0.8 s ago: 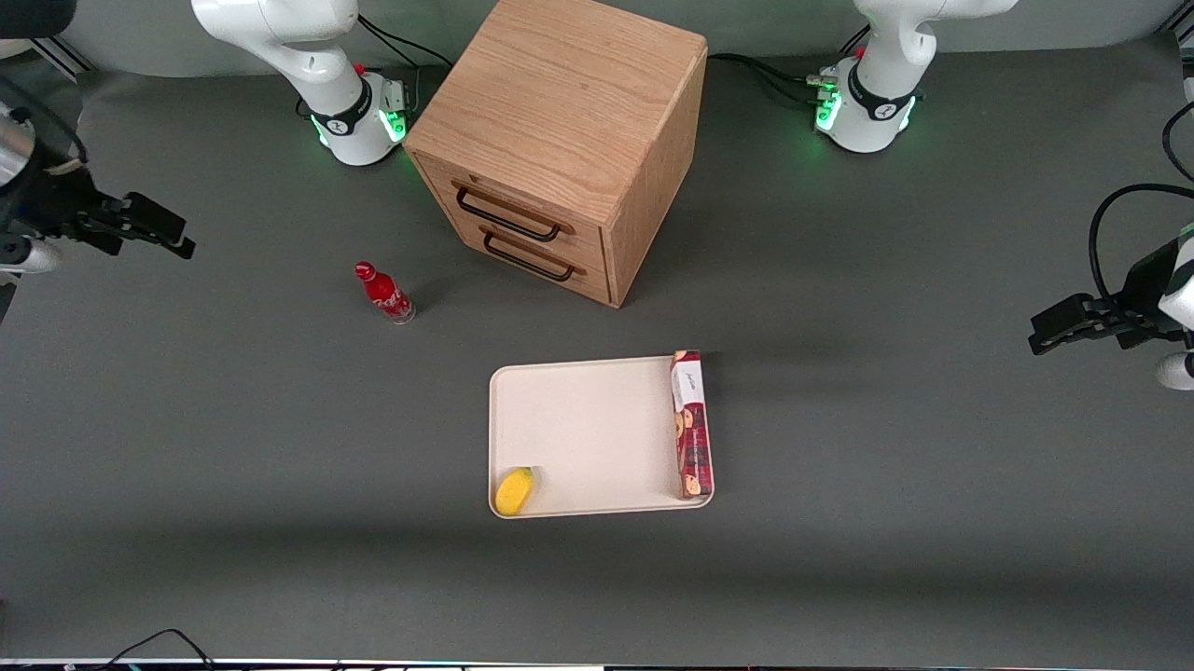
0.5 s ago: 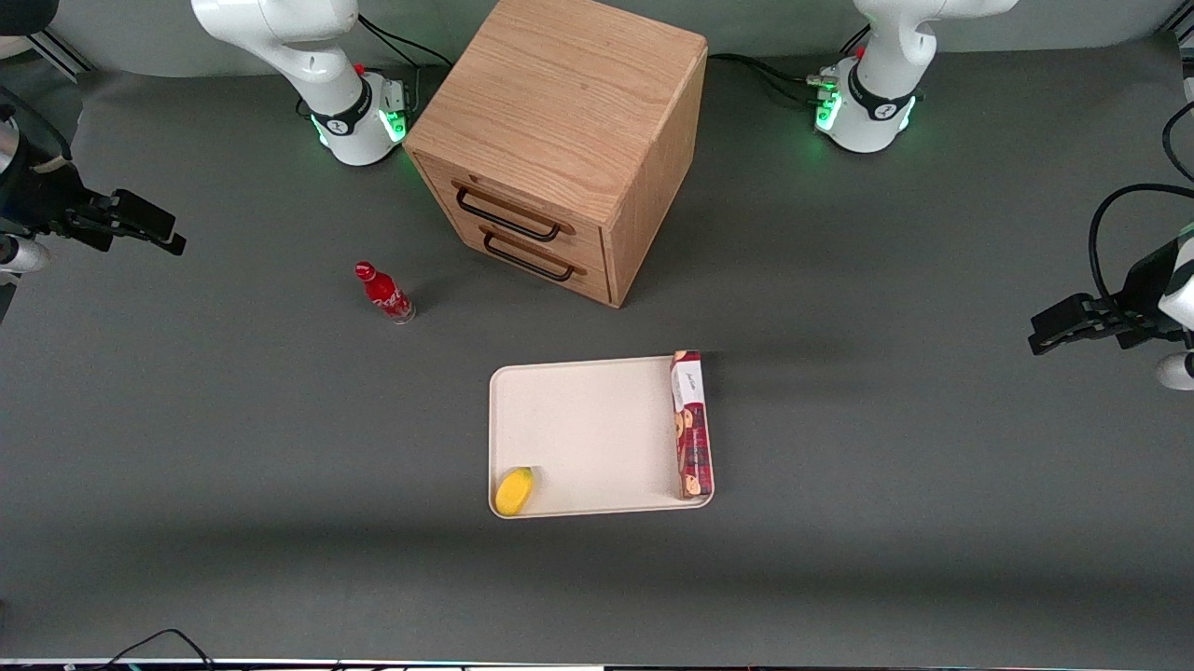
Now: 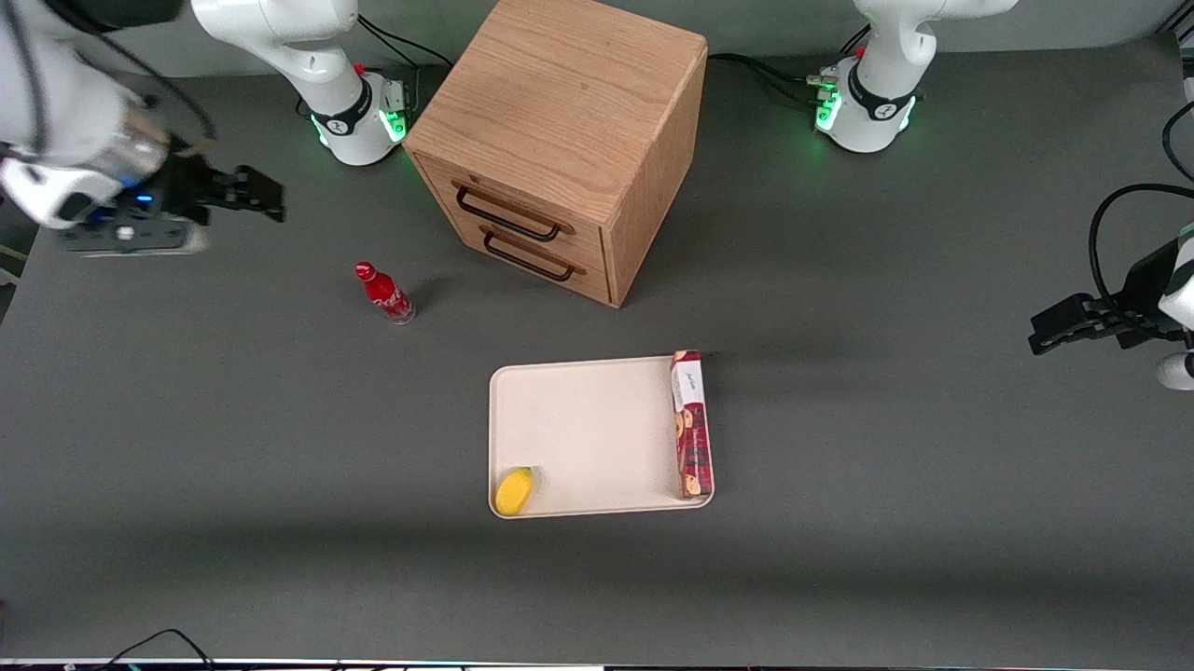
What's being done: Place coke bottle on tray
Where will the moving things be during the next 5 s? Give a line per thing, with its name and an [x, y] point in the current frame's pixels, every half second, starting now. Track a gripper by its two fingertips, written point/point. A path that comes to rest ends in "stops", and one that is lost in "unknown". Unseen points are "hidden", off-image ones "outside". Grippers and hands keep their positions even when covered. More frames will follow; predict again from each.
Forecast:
red coke bottle: [384, 293] [384, 293] [384, 293] [370, 289] [332, 280] [317, 279] [444, 344] [506, 402] [517, 414] stops
gripper: [210, 218]/[278, 215] [314, 268]/[370, 267] [346, 275]/[391, 277] [367, 276]/[384, 277] [304, 270]/[324, 269] [270, 249]/[295, 247] [412, 328]/[433, 331] [498, 391]/[517, 395] [491, 397]/[522, 404] [390, 281]/[463, 289] [161, 198]/[237, 197]

